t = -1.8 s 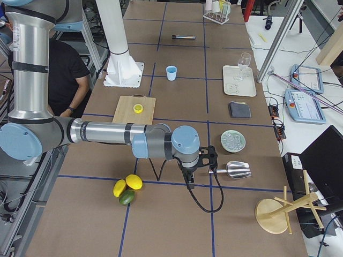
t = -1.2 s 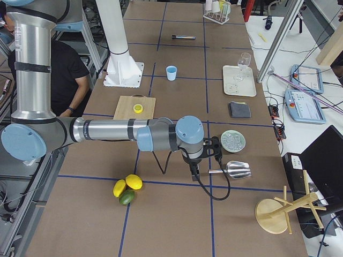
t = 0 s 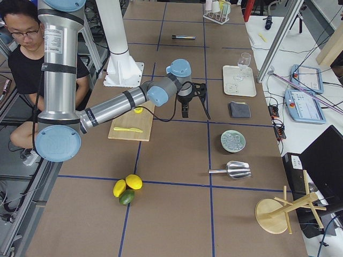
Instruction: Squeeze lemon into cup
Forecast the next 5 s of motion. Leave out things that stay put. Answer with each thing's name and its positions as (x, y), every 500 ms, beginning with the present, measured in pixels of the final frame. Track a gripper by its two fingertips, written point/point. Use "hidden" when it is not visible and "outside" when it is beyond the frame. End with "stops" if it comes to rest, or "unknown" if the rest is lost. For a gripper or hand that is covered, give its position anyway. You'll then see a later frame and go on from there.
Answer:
yellow lemon slice: (138, 108) (138, 108) (138, 108) (138, 108) (138, 108) (138, 108) (138, 108) (138, 108) (139, 107) (139, 104) (139, 99)
robot's right gripper: (187, 103)/(186, 117) (170, 97)/(168, 109) (153, 92)/(150, 103) (145, 96)/(142, 107) (143, 101)/(140, 112) (139, 103)/(137, 113) (138, 103)/(136, 114) (138, 104)/(136, 113) (138, 105)/(137, 112) (138, 103)/(137, 110) (137, 101)/(137, 104)

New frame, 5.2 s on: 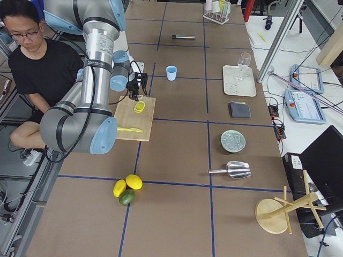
yellow lemon slice: (139, 97) (148, 85) (157, 72) (168, 64) (174, 63) (174, 65) hidden hidden hidden hidden hidden
robot's left gripper: outside outside outside outside outside outside outside outside outside/(198, 4) (197, 7)/(196, 11) (195, 16)/(195, 21)
robot's right gripper: (138, 97)/(137, 101) (145, 89)/(143, 92) (154, 70)/(153, 73) (165, 65)/(164, 68) (174, 65)/(173, 68) (173, 65)/(172, 69) (172, 62)/(170, 69) (172, 59)/(169, 67) (178, 68)/(177, 76) (191, 82)/(192, 91) (199, 105)/(203, 118)

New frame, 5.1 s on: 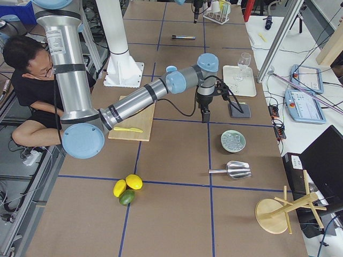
metal muddler with black tip: (183, 37) (183, 37) (183, 37) (183, 37) (183, 37) (183, 37) (183, 37) (187, 32) (191, 28) (194, 23) (190, 32)
robot's left gripper: (195, 18)/(195, 23) (192, 27)/(192, 33) (192, 30)/(192, 36) (191, 31)/(190, 37) (189, 33)/(189, 38) (189, 35)/(188, 38) (189, 36)/(188, 38) (189, 34)/(189, 35) (196, 24)/(195, 25) (201, 18)/(200, 20) (196, 24)/(194, 26)
robot's right gripper: (200, 109)/(204, 122) (200, 120)/(204, 136) (200, 121)/(203, 137) (200, 120)/(204, 137) (201, 120)/(205, 136) (201, 120)/(205, 136) (202, 120)/(205, 136) (202, 119)/(205, 136) (199, 125)/(202, 142) (198, 129)/(200, 147) (192, 136)/(192, 154)

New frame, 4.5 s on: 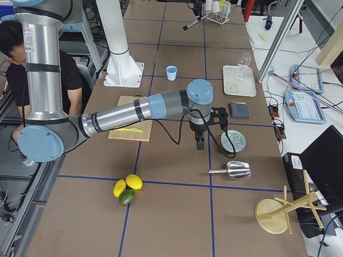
metal muddler with black tip: (195, 22) (190, 32) (185, 42) (182, 49) (181, 53) (180, 57) (180, 57) (180, 56) (183, 52) (190, 42) (188, 39)
robot's left gripper: (201, 19)/(200, 20) (195, 24)/(194, 26) (188, 36)/(187, 37) (188, 44)/(187, 45) (185, 51)/(184, 52) (184, 52)/(183, 53) (184, 57)/(183, 58) (184, 57)/(183, 59) (188, 45)/(186, 46) (196, 37)/(194, 39) (193, 34)/(192, 36)
robot's right gripper: (198, 130)/(199, 147) (192, 137)/(192, 155) (187, 142)/(187, 160) stops

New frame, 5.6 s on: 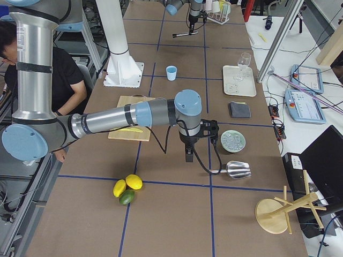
robot's left gripper: (190, 32)/(190, 34) (192, 30)/(191, 32) (189, 30)/(188, 32) (192, 25)/(192, 31) (206, 10)/(205, 15) outside/(203, 1) outside outside stops
robot's right gripper: (190, 141)/(190, 159) (191, 140)/(191, 158) (191, 140)/(191, 158) (191, 140)/(191, 158) (191, 141)/(190, 159) (189, 146)/(188, 165) (188, 152)/(187, 171) (190, 153)/(189, 172) (194, 154)/(193, 173) (197, 159)/(197, 178) (196, 160)/(196, 179)

